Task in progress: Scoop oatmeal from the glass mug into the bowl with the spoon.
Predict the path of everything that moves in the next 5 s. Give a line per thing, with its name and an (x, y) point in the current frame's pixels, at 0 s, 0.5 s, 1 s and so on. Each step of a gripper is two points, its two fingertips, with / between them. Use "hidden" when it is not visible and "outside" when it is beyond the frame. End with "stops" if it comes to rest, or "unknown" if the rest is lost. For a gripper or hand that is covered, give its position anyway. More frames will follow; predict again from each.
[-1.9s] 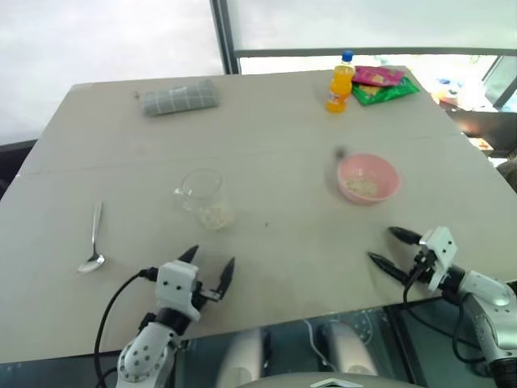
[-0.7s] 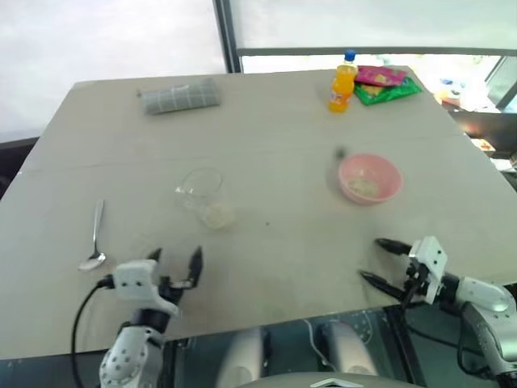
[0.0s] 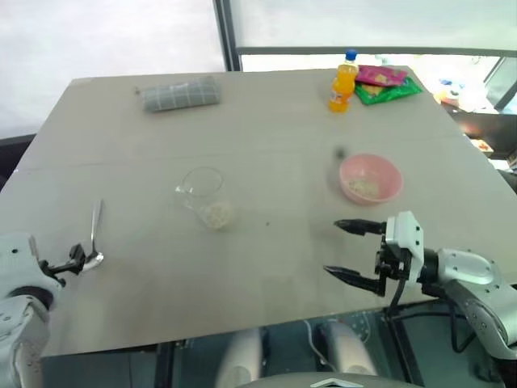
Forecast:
metal spoon: (95, 238) (113, 223) (118, 225) (122, 228) (105, 191) (118, 132) (193, 124) (269, 116) (305, 99) (384, 95) (385, 102)
left gripper: (29, 248)/(79, 244) (63, 239)/(111, 237) (69, 226)/(116, 223) (114, 227)/(134, 227) (103, 196)/(113, 196) (117, 142)/(124, 142) (190, 131)/(195, 133) (263, 119)/(267, 125) (258, 95)/(276, 119) (139, 178)/(162, 184) (150, 194)/(171, 200)
right gripper: (323, 267)/(334, 223) (323, 267)/(334, 223) (325, 267)/(337, 226) (326, 261)/(339, 221) (331, 239)/(346, 201) (327, 184)/(346, 157) (310, 134)/(325, 120) (293, 84)/(305, 83) (314, 60)/(325, 61) (406, 65)/(414, 65) (404, 74)/(413, 73)

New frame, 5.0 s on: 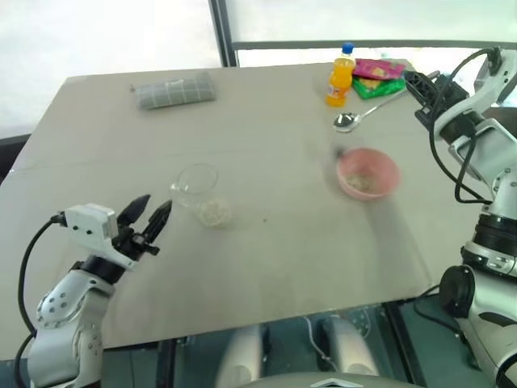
metal spoon: (385, 102) (392, 104) (381, 93) (332, 83) (303, 134) (287, 165) (295, 164) (330, 143) (352, 138) (360, 140) (376, 144)
glass mug with oatmeal: (206, 199) (204, 200) (216, 192) (252, 167) (268, 171) (280, 172) (285, 172) (298, 173) (306, 172) stops
spoonful of oatmeal: (215, 216) (214, 217) (224, 209) (255, 188) (267, 192) (276, 194) (280, 187) (298, 165) (311, 156) (317, 155) (336, 159)
left gripper: (150, 194)/(171, 200) (170, 185)/(181, 190) (195, 171)/(199, 174) (232, 145)/(236, 149) (254, 145)/(258, 148) (270, 144)/(273, 147) (275, 145)/(279, 148) (282, 147)/(286, 151) (288, 147)/(292, 151) stops
right gripper: (404, 74)/(413, 73) (412, 76)/(420, 75) (401, 60)/(410, 60) (345, 43)/(355, 43) (303, 105)/(310, 102) (277, 144)/(283, 139) (291, 141)/(297, 137) (341, 116)/(348, 113) (369, 113)/(377, 110) (379, 117)/(387, 115) (396, 121)/(404, 118)

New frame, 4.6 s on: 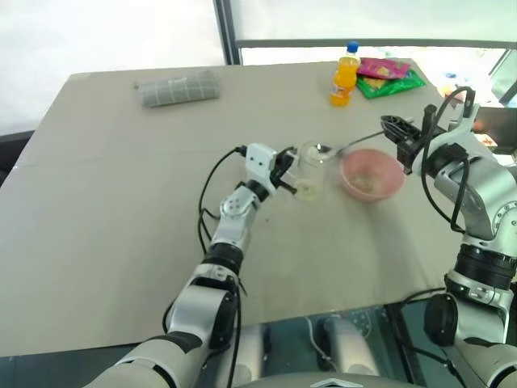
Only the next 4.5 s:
metal spoon: (361, 140) (380, 145) (398, 149) (387, 136) (354, 102) (304, 124) (274, 167) stops
glass mug with oatmeal: (309, 171) (304, 171) (299, 171) (289, 170) (276, 171) (269, 173) (263, 174) stops
spoonful of oatmeal: (317, 154) (340, 160) (363, 165) (368, 172) (365, 180) stops
left gripper: (292, 147)/(296, 150) (287, 147)/(291, 150) (282, 146)/(286, 149) (270, 146)/(274, 149) (255, 150)/(259, 153) (245, 153)/(252, 158) (237, 157)/(249, 166) (221, 195)/(242, 205) (204, 233)/(235, 245) (193, 251)/(230, 264)
right gripper: (380, 118)/(389, 116) (400, 121)/(408, 119) (419, 125)/(427, 122) (404, 106)/(412, 104) (369, 68)/(377, 66) (314, 77)/(329, 74) (288, 92)/(316, 82) (319, 157)/(343, 142) (349, 221)/(371, 201) (368, 263)/(389, 238)

